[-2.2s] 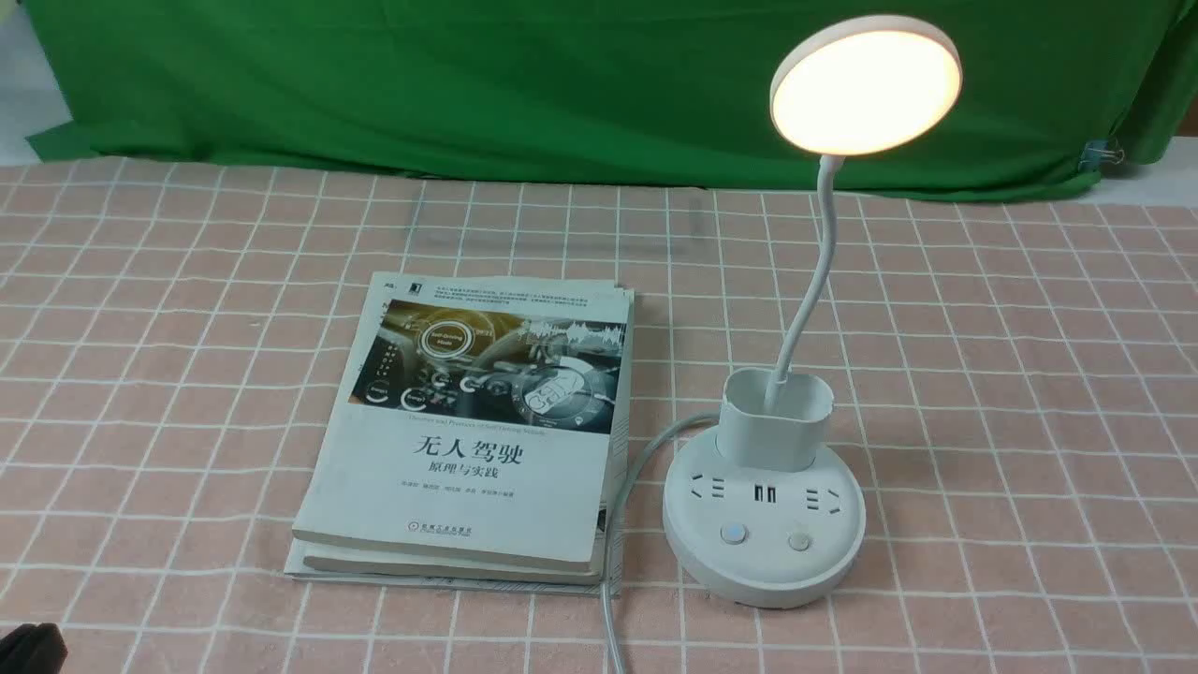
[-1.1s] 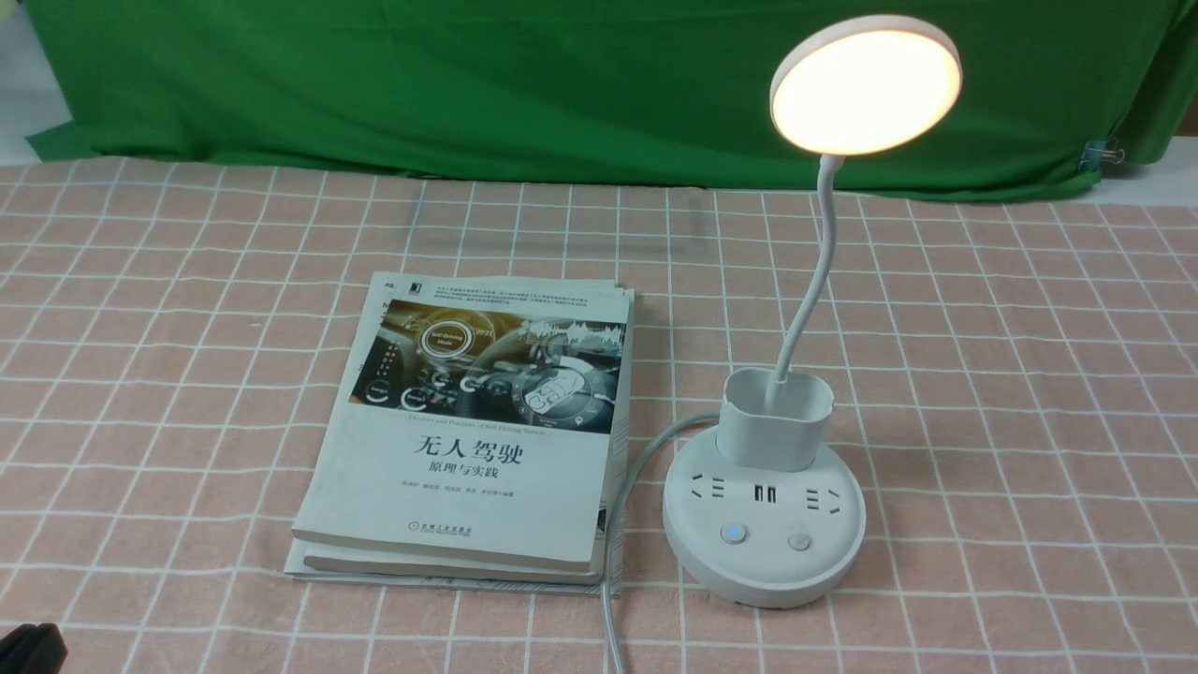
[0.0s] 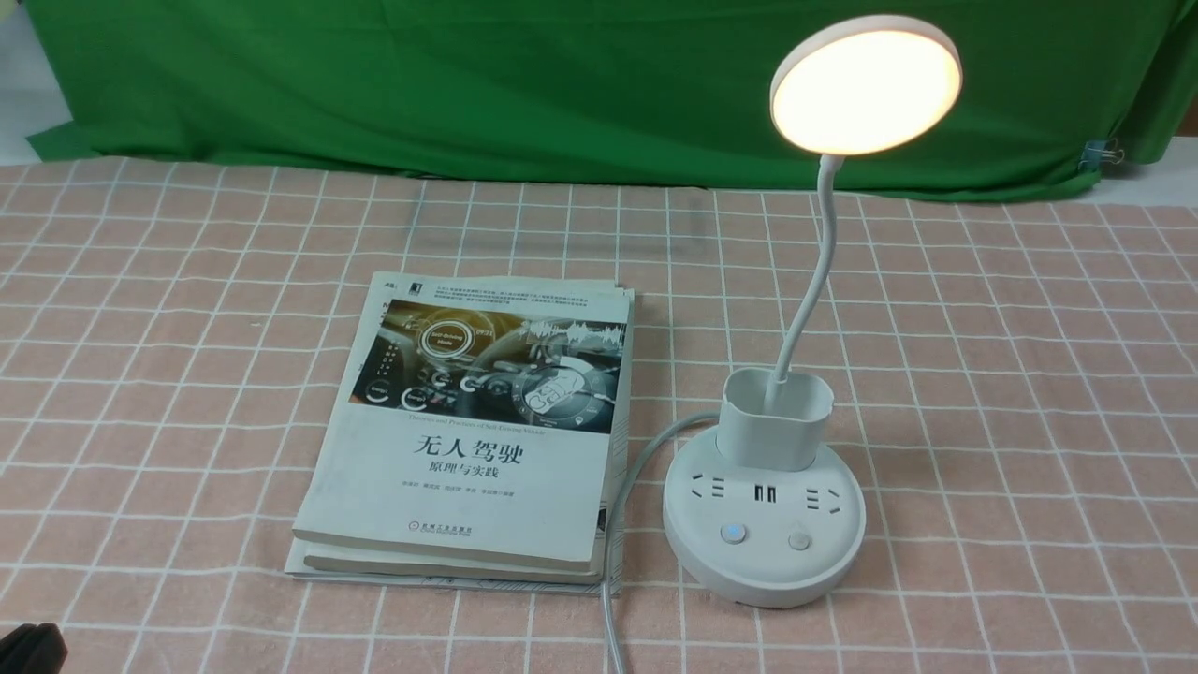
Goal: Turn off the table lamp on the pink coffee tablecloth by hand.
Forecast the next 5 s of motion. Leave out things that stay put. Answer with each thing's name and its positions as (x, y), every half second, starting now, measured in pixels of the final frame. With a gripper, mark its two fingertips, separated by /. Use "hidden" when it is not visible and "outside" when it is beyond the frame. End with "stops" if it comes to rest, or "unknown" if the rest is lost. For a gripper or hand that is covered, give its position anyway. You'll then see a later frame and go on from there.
robot's right gripper: outside (1068, 507)/(1075, 507) (803, 483)/(809, 481) (780, 470)/(786, 469) (777, 487)/(783, 485) (769, 499)/(775, 498) (772, 460)/(778, 458) (767, 496)/(773, 495) (775, 448)/(780, 447) (767, 493)/(772, 491) (857, 450)/(864, 448)

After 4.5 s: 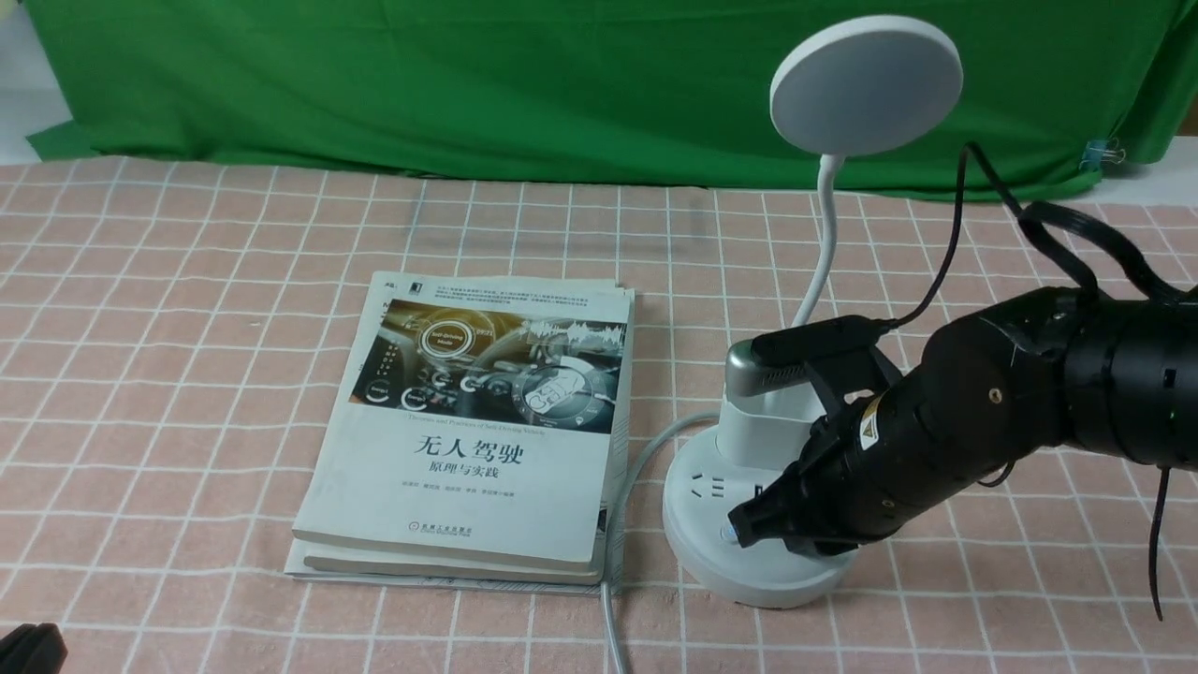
robot's right gripper: (767, 493)/(772, 491) (857, 450)/(864, 448) (979, 453)/(988, 448) (1109, 456)/(1114, 453) outside outside outside outside outside stops

